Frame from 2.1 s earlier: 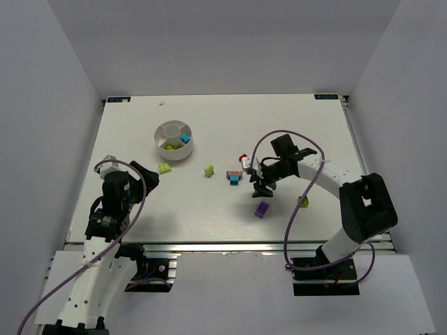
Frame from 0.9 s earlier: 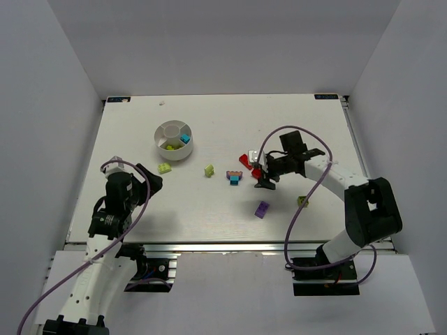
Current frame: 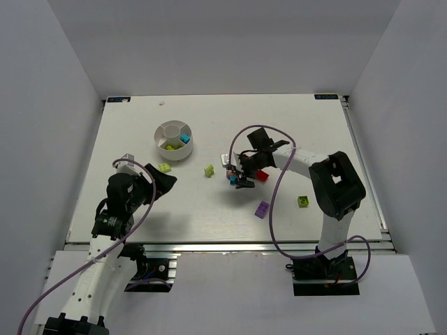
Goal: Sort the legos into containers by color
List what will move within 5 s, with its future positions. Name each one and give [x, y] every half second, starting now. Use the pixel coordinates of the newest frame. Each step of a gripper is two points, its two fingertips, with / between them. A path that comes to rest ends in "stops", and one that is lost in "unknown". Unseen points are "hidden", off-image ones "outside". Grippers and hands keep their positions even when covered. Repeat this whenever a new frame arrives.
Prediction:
teal lego brick: [234, 180] [234, 180] [233, 181] [223, 171] [216, 171] [216, 170] [215, 172] [211, 176] [204, 183] [200, 186] [195, 188]
purple and orange lego piece: [234, 174] [234, 174] [232, 175] [222, 166] [214, 166] [212, 165] [212, 167] [209, 171] [204, 177] [201, 180] [197, 182]
robot's left gripper: [160, 187]/[175, 178] [167, 186]/[180, 177] [180, 185]/[189, 178] [196, 183]/[206, 177] [204, 177]/[213, 172] [207, 174]/[215, 170] [210, 172]/[214, 170] [206, 178]/[211, 177] [193, 181]/[198, 185] [191, 184]/[197, 189] [191, 184]/[197, 189]
robot's right gripper: [235, 188]/[232, 171] [235, 186]/[233, 171] [233, 183]/[232, 173] [220, 175]/[220, 164] [214, 175]/[215, 164] [212, 175]/[213, 164] [212, 176]/[213, 165] [214, 184]/[214, 163] [218, 192]/[210, 171] [207, 193]/[198, 174] [199, 189]/[194, 178]

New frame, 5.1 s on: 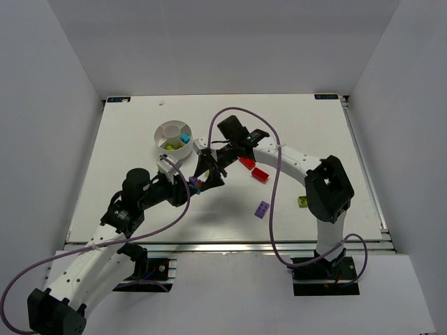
teal lego brick: [195, 188] [195, 186] [197, 183] hidden hidden hidden [184, 130] [185, 132] [186, 137] [186, 137] hidden
purple and orange lego piece: [196, 183] [196, 180] [198, 177] [214, 167] [233, 156] [240, 155] [241, 155] [242, 156] [242, 156] [236, 152] [224, 144]
robot's left gripper: [191, 184]/[197, 189] [192, 184]/[197, 189] [192, 179]/[198, 184] [190, 178]/[197, 182] [190, 121]/[199, 122] [184, 123]/[193, 123] [180, 125]/[188, 125] [179, 126]/[189, 126] [180, 125]/[189, 125] [194, 131]/[209, 128] [206, 147]/[218, 141]
robot's right gripper: [200, 190]/[193, 178] [199, 186]/[195, 179] [202, 180]/[198, 174] [221, 159]/[220, 152] [236, 158]/[236, 150] [241, 161]/[241, 154] [242, 161]/[242, 155] [242, 162]/[242, 155] [242, 162]/[242, 155] [235, 155]/[236, 147] [223, 148]/[225, 140]

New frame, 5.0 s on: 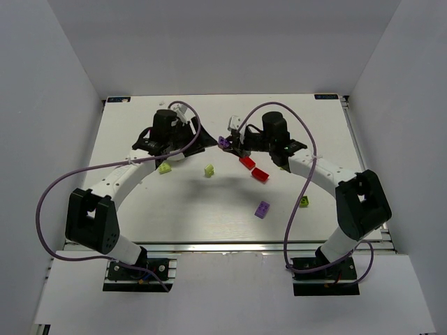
purple and orange lego piece: [223, 143] [221, 145] [218, 149] [219, 150] [219, 151] [204, 134] [176, 110] [174, 117] [173, 119] stops
robot's left gripper: [205, 149]/[217, 143] [209, 147]/[220, 141] [213, 146]/[219, 142] [214, 148]/[219, 145] [215, 152]/[218, 150] [201, 128]/[206, 127] [170, 110]/[176, 109] [171, 114]/[176, 114] [170, 115]/[175, 115] [170, 118]/[175, 118] [169, 120]/[174, 121]
robot's right gripper: [223, 148]/[225, 140] [222, 149]/[224, 140] [217, 154]/[219, 145] [216, 155]/[218, 146] [216, 155]/[218, 147] [220, 157]/[225, 137] [238, 150]/[238, 150] [240, 153]/[240, 153] stops

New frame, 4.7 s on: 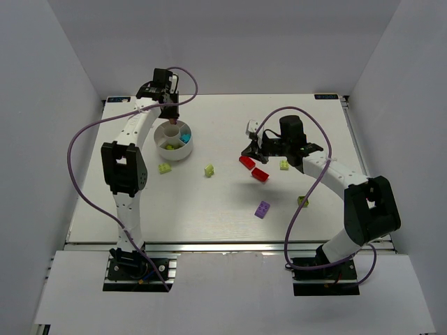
lime green square lego brick: [303, 202] [303, 202] [303, 202] [303, 202] [303, 202] [303, 202] [303, 202] hidden hidden [295, 187] [262, 169]
robot's left gripper: [170, 118]/[175, 118] [168, 120]/[175, 121] [163, 121]/[176, 121] [141, 116]/[162, 110] [141, 158]/[161, 149] [149, 173]/[167, 163] [149, 175]/[167, 164] [150, 174]/[168, 163] [150, 177]/[167, 166] [153, 170]/[170, 160] [169, 143]/[178, 137]
robot's right gripper: [242, 153]/[242, 153] [241, 153]/[241, 153] [241, 153]/[241, 153] [252, 163]/[259, 145] [275, 212]/[266, 193] [267, 215]/[254, 199] [295, 201]/[289, 182] [303, 203]/[298, 184] [304, 208]/[299, 191] [299, 196]/[297, 189] [258, 169]/[257, 161]

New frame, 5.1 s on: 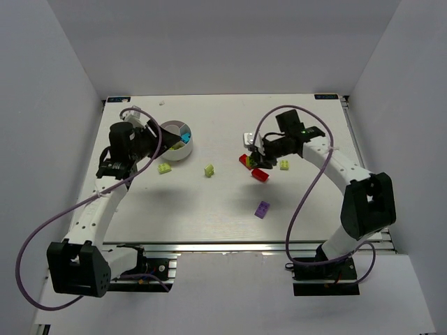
lime green square lego brick: [250, 162] [208, 156] [200, 159] [202, 160] [198, 161] [176, 143] [171, 146] [170, 147] [169, 147] [168, 146] [164, 146]
robot's left gripper: [172, 144]/[180, 137] [193, 153]/[201, 148] [195, 157]/[203, 152] [197, 161]/[203, 158] [193, 161]/[197, 158] [169, 140]/[175, 138] [167, 144]/[173, 143] [166, 146]/[172, 145] [164, 146]/[170, 145] [163, 142]/[169, 140] [159, 145]/[165, 143]
robot's right gripper: [250, 167]/[249, 159] [206, 161]/[206, 154] [198, 165]/[198, 157] [198, 165]/[199, 157] [201, 173]/[203, 152] [222, 162]/[222, 162] [226, 162]/[226, 162] [225, 163]/[225, 163] [226, 165]/[226, 165] [228, 169]/[228, 169] [226, 164]/[226, 164]

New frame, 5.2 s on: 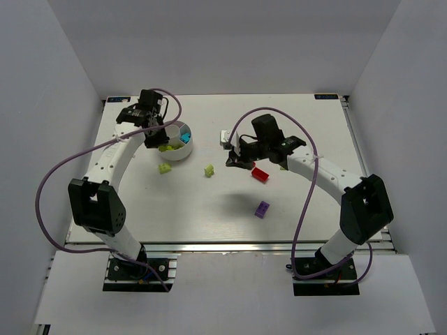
lime green square lego brick: [162, 147] [159, 150] [160, 152] [162, 150] [164, 144] [167, 140] [170, 142] [170, 143] [170, 144] stops
robot's left gripper: [158, 146]/[164, 144] [154, 147]/[160, 146] [155, 149]/[161, 148] [160, 146]/[165, 144] [158, 144]/[162, 140] [165, 142]/[167, 137] [167, 144]/[169, 138] [167, 146]/[169, 141] [166, 147]/[168, 141] [165, 149]/[169, 138] [157, 139]/[162, 127]
robot's right gripper: [226, 165]/[226, 164] [222, 158]/[222, 156] [221, 158]/[221, 156] [220, 157]/[220, 155] [222, 157]/[222, 154] [228, 154]/[229, 151] [230, 152]/[231, 149] [231, 153]/[232, 149] [232, 152]/[232, 149] [232, 153]/[232, 150] [231, 160]/[234, 143]

